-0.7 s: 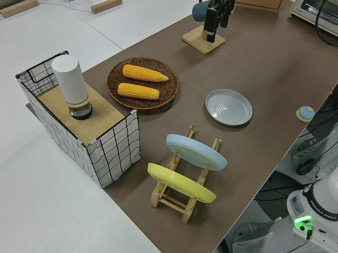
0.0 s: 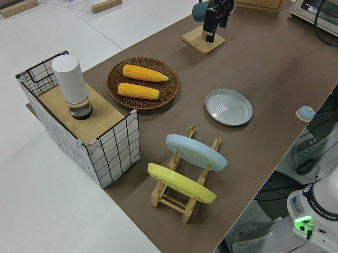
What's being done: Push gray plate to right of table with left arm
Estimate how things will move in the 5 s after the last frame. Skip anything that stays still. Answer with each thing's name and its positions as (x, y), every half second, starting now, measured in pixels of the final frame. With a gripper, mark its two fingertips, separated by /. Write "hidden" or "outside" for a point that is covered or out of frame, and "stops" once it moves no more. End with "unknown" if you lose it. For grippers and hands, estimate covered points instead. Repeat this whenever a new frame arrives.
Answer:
black robot gripper: (209, 42)/(222, 28) (206, 52)/(219, 37) (203, 62)/(216, 47) (202, 77)/(215, 61) (204, 100)/(216, 84) (209, 116)/(221, 99) (214, 130)/(226, 112) (215, 130)/(226, 112) (216, 128)/(224, 115) (217, 125)/(222, 117) (219, 122)/(221, 119)

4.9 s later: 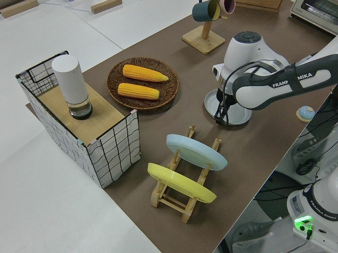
gray plate: (228, 107) (230, 101) (231, 96) (236, 89) (251, 79) (267, 69) (281, 64) (288, 62) stops
black robot gripper: (219, 123)/(221, 120) (222, 118)/(224, 114) (225, 112)/(227, 109) (231, 106)/(233, 103) (250, 94)/(252, 91) (269, 83)/(271, 80) (286, 76)/(288, 74) (294, 76)/(296, 72) (289, 72)/(293, 66) (278, 60)/(283, 52) (267, 48)/(274, 38)

